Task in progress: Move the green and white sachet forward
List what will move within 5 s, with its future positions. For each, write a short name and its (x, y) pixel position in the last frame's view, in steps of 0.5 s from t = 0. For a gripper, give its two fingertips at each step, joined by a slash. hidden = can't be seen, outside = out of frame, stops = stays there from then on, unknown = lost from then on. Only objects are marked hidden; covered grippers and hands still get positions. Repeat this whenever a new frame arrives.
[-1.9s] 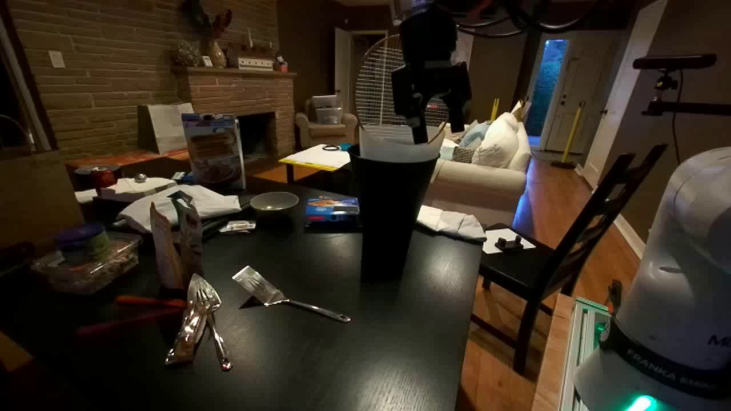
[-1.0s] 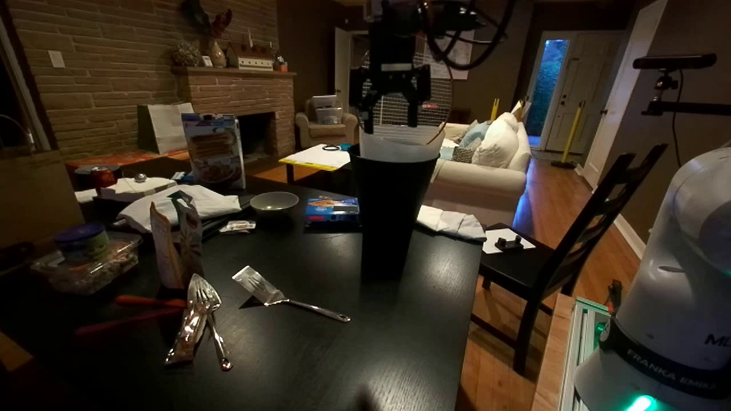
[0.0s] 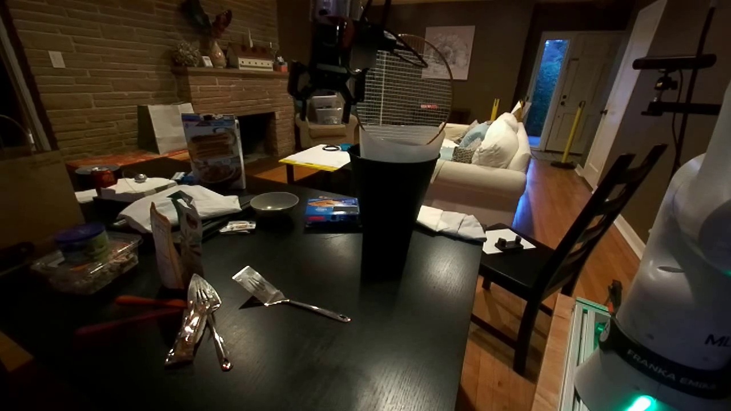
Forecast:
green and white sachet: (188, 237) (188, 237) (188, 237) (188, 237) (188, 237) (188, 237) (189, 238) (189, 238) (193, 240) (196, 213) (199, 183)
gripper: (345, 122)/(306, 120) (315, 127)/(280, 127) (255, 138)/(225, 141) (241, 138)/(211, 140) (202, 182)/(163, 186) (216, 184)/(174, 190) (220, 185)/(179, 191) (223, 200)/(186, 207) (211, 204)/(196, 207) (200, 205)/(200, 205) (213, 166)/(213, 166)

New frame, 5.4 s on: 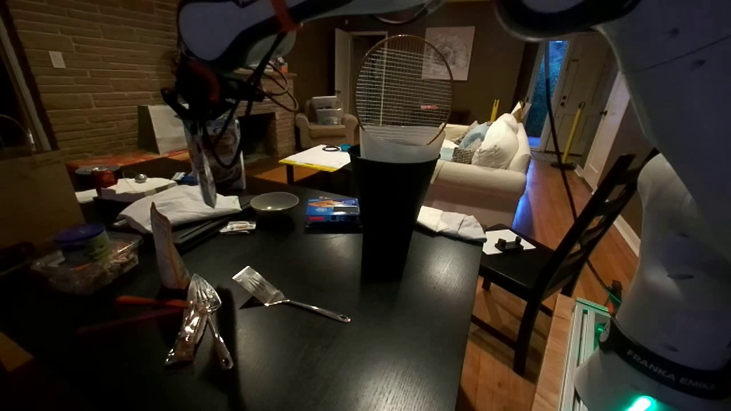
green and white sachet: (201, 159) (206, 165) (207, 172) (216, 170) (214, 178) (221, 192) (267, 225) (286, 239) (320, 279) (361, 307) (386, 336)
gripper: (196, 131)/(196, 131) (197, 105)/(196, 105) (202, 130)/(202, 130) (208, 127)/(208, 127) (200, 134)/(199, 134) (185, 125)/(184, 125) (264, 167)/(263, 167) (294, 175)/(293, 175) (319, 227)/(318, 227) (371, 260)/(371, 261) (390, 279)/(389, 279)

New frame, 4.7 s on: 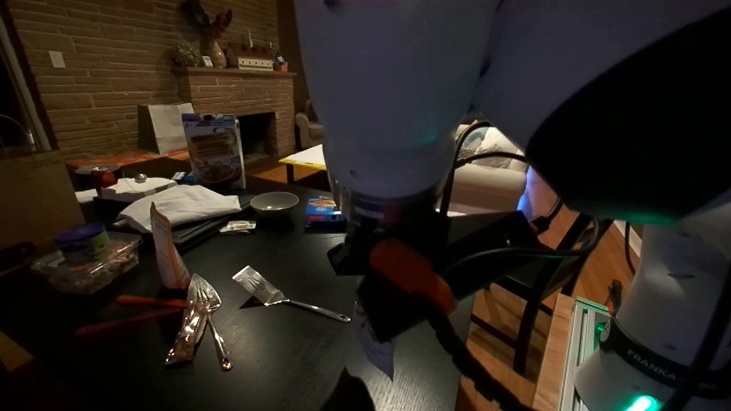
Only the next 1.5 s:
green and white sachet: (375, 313) (392, 348) (385, 366) (383, 366)
gripper: (381, 265)/(380, 266) (392, 284)/(392, 285) (387, 305)/(386, 305) (398, 307)/(374, 311)

